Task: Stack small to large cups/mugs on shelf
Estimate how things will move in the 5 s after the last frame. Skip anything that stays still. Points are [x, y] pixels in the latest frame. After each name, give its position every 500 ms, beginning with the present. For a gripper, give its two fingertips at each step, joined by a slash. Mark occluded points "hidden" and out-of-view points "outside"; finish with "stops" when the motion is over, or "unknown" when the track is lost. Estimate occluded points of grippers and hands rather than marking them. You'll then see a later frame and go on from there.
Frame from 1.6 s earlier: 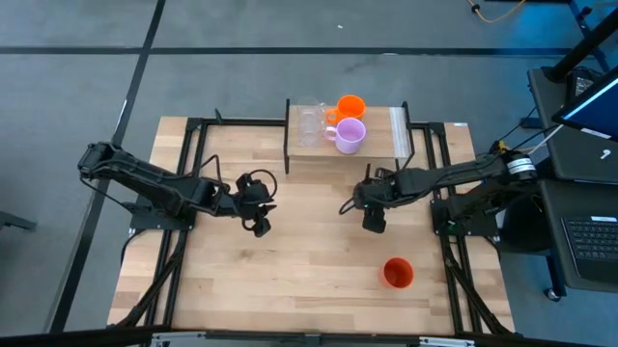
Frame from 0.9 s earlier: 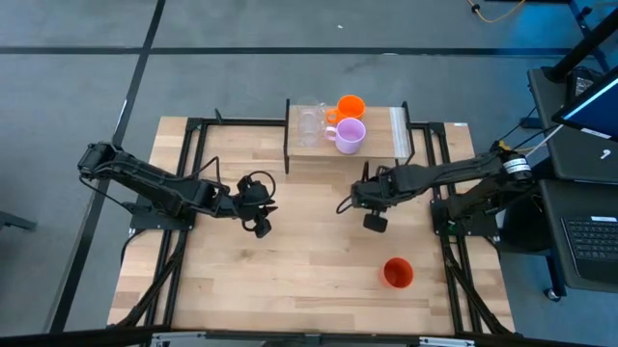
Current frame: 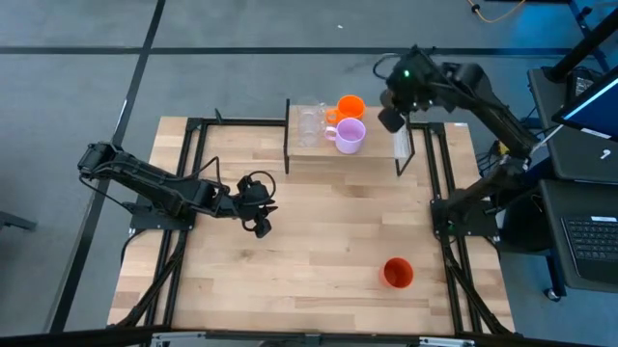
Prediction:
robot's right gripper: [391, 103]/[391, 103] [379, 114]/[379, 114] [375, 116]/[377, 114] [378, 104]/[382, 99] [416, 129]/[417, 124] [429, 183]/[430, 179] [405, 224]/[404, 219] [406, 228]/[405, 223] [399, 235]/[397, 221] [401, 251]/[400, 236] [399, 266]/[397, 249]

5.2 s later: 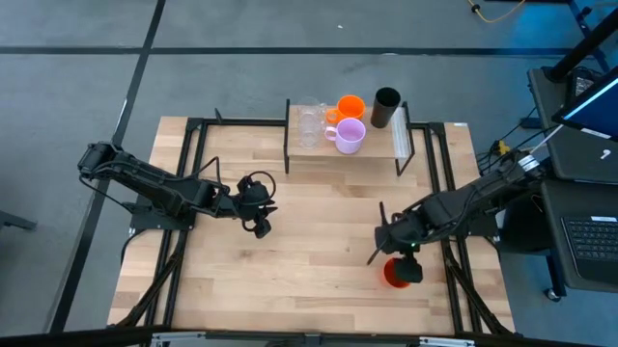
red-orange handleless cup: [396, 273] [396, 273] [396, 273] [395, 272] [393, 268] [389, 257] [374, 213] [366, 163] [373, 125] [397, 125] [402, 133]
robot's right gripper: [396, 269]/[395, 251] [400, 279]/[401, 261] [400, 294]/[400, 276] [396, 297]/[397, 279] [394, 289]/[395, 284] [392, 279]/[392, 279] [370, 230]/[370, 230] [359, 184]/[359, 184] [373, 133]/[373, 133] [394, 125]/[394, 125] [399, 152]/[399, 152]

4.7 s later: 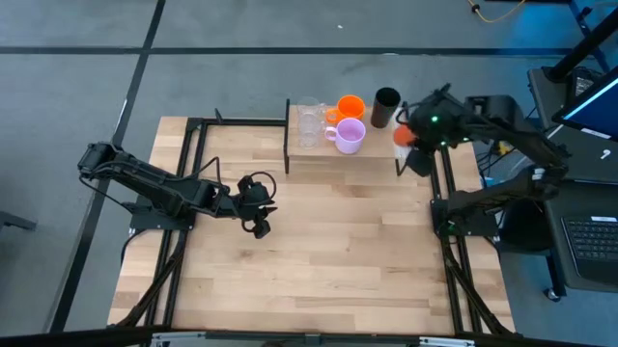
red-orange handleless cup: [409, 133] [397, 133] [385, 133] stops
robot's left gripper: [275, 203]/[277, 208] [275, 203]/[277, 208] [275, 203]/[277, 208] [275, 203]/[277, 208] [275, 203]/[277, 208] [275, 203]/[277, 208] [273, 204]/[275, 209] [263, 206]/[264, 211] [257, 200]/[257, 205] [257, 200]/[257, 205] [247, 200]/[246, 206]
robot's right gripper: [406, 143]/[406, 143] [389, 150]/[389, 150] [380, 148]/[380, 148] [381, 147]/[383, 142] [380, 137]/[383, 130] [398, 139]/[401, 132] [408, 159]/[412, 153] [385, 202]/[383, 194] [387, 214]/[384, 205] [392, 209]/[390, 201] [391, 209]/[389, 200]

